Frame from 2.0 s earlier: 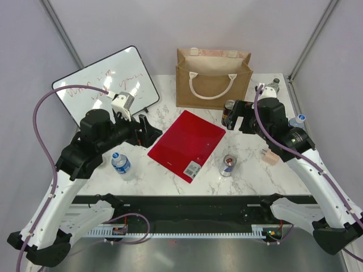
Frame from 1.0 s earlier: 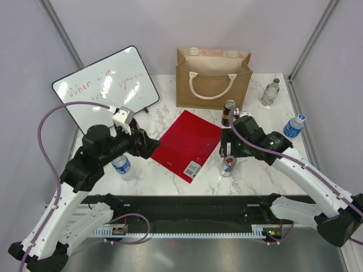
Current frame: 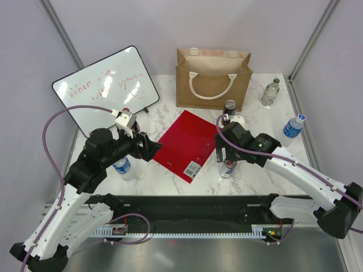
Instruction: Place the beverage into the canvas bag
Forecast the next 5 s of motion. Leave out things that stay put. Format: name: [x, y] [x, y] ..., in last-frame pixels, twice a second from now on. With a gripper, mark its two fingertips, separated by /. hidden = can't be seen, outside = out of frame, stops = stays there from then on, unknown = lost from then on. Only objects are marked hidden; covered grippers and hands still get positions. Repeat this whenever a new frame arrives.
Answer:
robot's left gripper: [145, 136]/[161, 144] [144, 136]/[161, 144] [146, 138]/[162, 146] [146, 140]/[161, 148] [146, 141]/[161, 149] [147, 141]/[162, 149] [148, 142]/[163, 150] stops
robot's right gripper: [219, 156]/[238, 154] [222, 165]/[239, 162] [222, 165]/[235, 162] [219, 131]/[233, 129] [222, 54]/[237, 54] [228, 55]/[240, 55] [223, 63]/[235, 62] [223, 71]/[234, 71] [227, 78]/[238, 78] [227, 80]/[238, 80] [226, 77]/[240, 77]

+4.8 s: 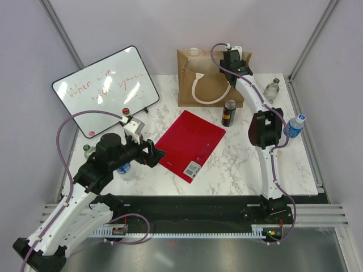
black and yellow can: [229, 113] [229, 113] [229, 113] [229, 113] [229, 113] [229, 113] [229, 113] [231, 113] [232, 75] [226, 58] [230, 63]
robot's right gripper: [226, 78]/[239, 78] [229, 67]/[244, 67] [235, 60]/[253, 61] [226, 108]/[246, 108] [221, 109]/[239, 106] [223, 112]/[240, 108] [223, 110]/[237, 106] [227, 113]/[239, 111] [228, 68]/[243, 66] [223, 47]/[238, 44] [227, 58]/[241, 55]

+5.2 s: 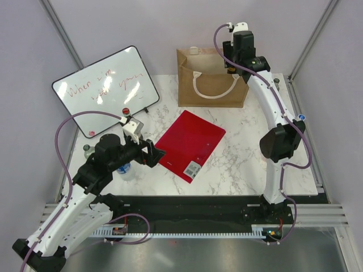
black and yellow can: [233, 65] [230, 70] [231, 70] [230, 67] [228, 67] hidden hidden hidden hidden hidden [232, 79]
robot's right gripper: [229, 59]/[243, 57] [228, 69]/[241, 67] [229, 68]/[242, 66] [228, 61]/[241, 59] [225, 61]/[238, 59] [225, 65]/[237, 63] [226, 77]/[237, 75] [227, 78]/[238, 76] [226, 77]/[239, 76] [228, 68]/[242, 67] [235, 49]/[251, 50]

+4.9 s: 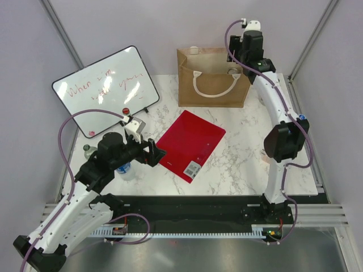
blue-label water bottle: [290, 131] [290, 131] [290, 131] [290, 131] [286, 129] [264, 126] [249, 125] [248, 126] [253, 96] [239, 45] [217, 65]
robot's right gripper: [231, 53]/[247, 53] [256, 80]/[276, 86] [294, 110]/[314, 122] [284, 119]/[302, 128] [286, 122]/[299, 128] [252, 119]/[266, 120] [243, 119]/[258, 119] [243, 120]/[257, 120] [249, 97]/[264, 97] [240, 29]/[256, 30] [213, 60]/[225, 59]

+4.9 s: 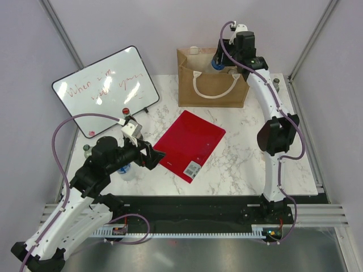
blue-label water bottle: [217, 65] [216, 69] hidden hidden hidden [220, 76] stops
robot's right gripper: [214, 57]/[227, 57] [212, 62]/[225, 61] [212, 74]/[224, 73] [215, 74]/[227, 72] [214, 75]/[228, 72] [219, 54]/[237, 52] [259, 38]/[280, 42] [268, 73]/[288, 78] [264, 88]/[281, 92] [263, 89]/[280, 92] [266, 89]/[279, 91]

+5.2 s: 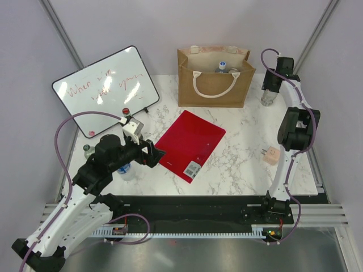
clear glass bottle: [270, 93] [263, 106] [256, 112] [256, 112] [257, 112] [262, 89] [251, 59] [232, 66] [226, 74] hidden hidden
robot's right gripper: [266, 89]/[279, 92] [255, 104]/[269, 106] [250, 108]/[266, 110] [249, 107]/[265, 109] [251, 108]/[265, 109] [257, 79]/[273, 80] [245, 48]/[262, 48] [226, 57]/[240, 56] [219, 70]/[232, 68] [215, 74]/[228, 71] [212, 81]/[225, 79]

